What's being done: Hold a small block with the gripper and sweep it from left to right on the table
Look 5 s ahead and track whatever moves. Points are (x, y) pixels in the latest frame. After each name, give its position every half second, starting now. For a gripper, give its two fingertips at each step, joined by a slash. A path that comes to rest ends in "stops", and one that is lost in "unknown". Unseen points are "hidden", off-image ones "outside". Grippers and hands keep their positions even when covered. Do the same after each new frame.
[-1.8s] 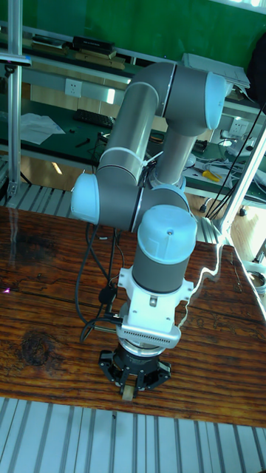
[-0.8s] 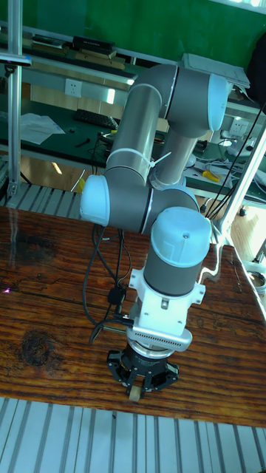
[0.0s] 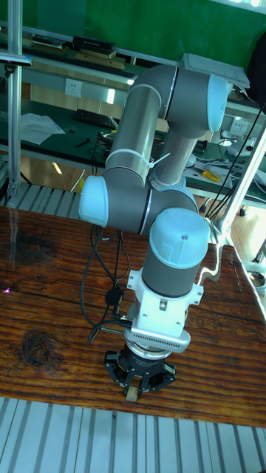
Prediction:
small wooden block: (132, 394) (133, 394) (133, 394) (135, 394) (139, 395) (143, 395) (146, 396) (149, 397) (156, 398) (163, 399) (168, 398)
black two-finger gripper: (126, 394)/(139, 397) (126, 394)/(139, 398) (127, 395)/(140, 398) (128, 395)/(142, 398) (132, 395)/(146, 398) (136, 396)/(150, 399) (139, 397)/(153, 399) (143, 397)/(156, 400) (149, 398)/(163, 401) (156, 399)/(169, 402) (161, 399)/(175, 402)

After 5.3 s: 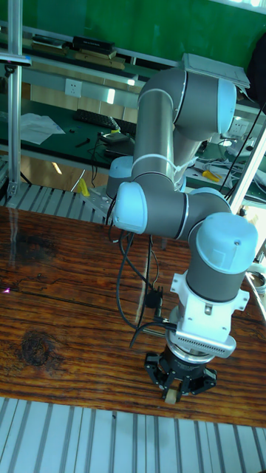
small wooden block: (171, 396) (164, 398) (157, 400) (154, 400) (153, 400) (152, 400) (153, 398) (154, 396) (156, 395) (159, 396) (161, 396)
black two-finger gripper: (165, 398)/(178, 401) (157, 399)/(171, 402) (150, 401)/(164, 403) (147, 401)/(161, 403) (146, 401)/(160, 403) (144, 401)/(159, 402) (146, 400)/(160, 401) (147, 398)/(161, 400) (149, 397)/(163, 399) (152, 398)/(165, 400) (154, 398)/(168, 400)

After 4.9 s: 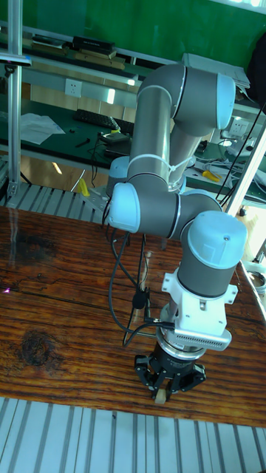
small wooden block: (161, 396) (163, 397) (166, 397) (169, 398) (170, 398) (171, 399) (173, 399) (176, 400) (178, 400) (180, 401) (182, 401)
black two-finger gripper: (154, 398)/(168, 400) (156, 398)/(170, 400) (159, 399)/(173, 401) (162, 399)/(175, 402) (163, 400)/(177, 402) (164, 400)/(178, 403) (166, 400)/(180, 403) (168, 401)/(183, 404) (171, 401)/(185, 404) (173, 402)/(187, 404) (175, 402)/(189, 405)

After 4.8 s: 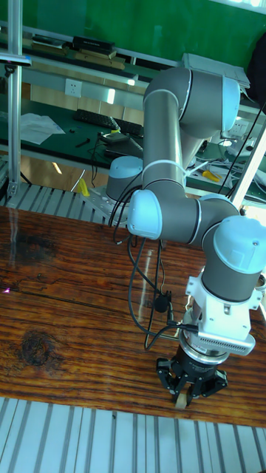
small wooden block: (181, 401) (184, 402) (185, 402) (187, 402) (189, 403) (191, 404) (194, 405) (197, 406) (199, 406) (203, 408) (208, 409)
black two-finger gripper: (174, 402)/(188, 404) (176, 402)/(191, 405) (177, 403)/(192, 405) (180, 403)/(194, 406) (182, 404)/(196, 407) (184, 404)/(198, 407) (187, 406)/(201, 408) (190, 407)/(204, 409) (192, 407)/(206, 410) (196, 408)/(210, 411) (200, 410)/(215, 412)

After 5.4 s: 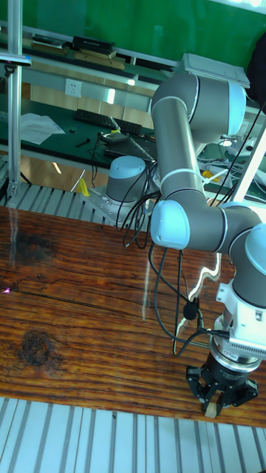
small wooden block: (211, 410) (214, 411) (217, 411) (219, 412) (221, 411) (223, 411) (224, 410) (226, 405) (229, 397) (231, 389) (226, 391)
black two-finger gripper: (204, 411)/(218, 413) (207, 411)/(221, 414) (210, 412)/(224, 415) (212, 412)/(226, 415) (214, 412)/(228, 415) (215, 411)/(230, 414) (217, 410)/(232, 414) (219, 406)/(233, 409) (221, 398)/(236, 401) (224, 390)/(238, 393) (219, 390)/(236, 394)

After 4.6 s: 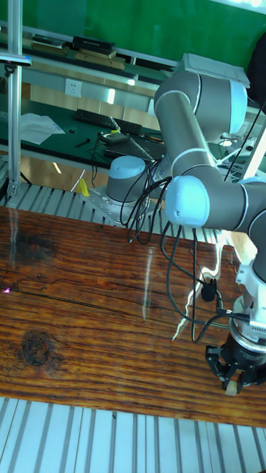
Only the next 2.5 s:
small wooden block: (231, 388) (225, 392) (218, 396) stops
black two-finger gripper: (224, 389)/(239, 392) (218, 391)/(235, 395) (212, 393)/(231, 397) (210, 395)/(226, 399) (207, 398)/(218, 401) (204, 401)/(210, 403)

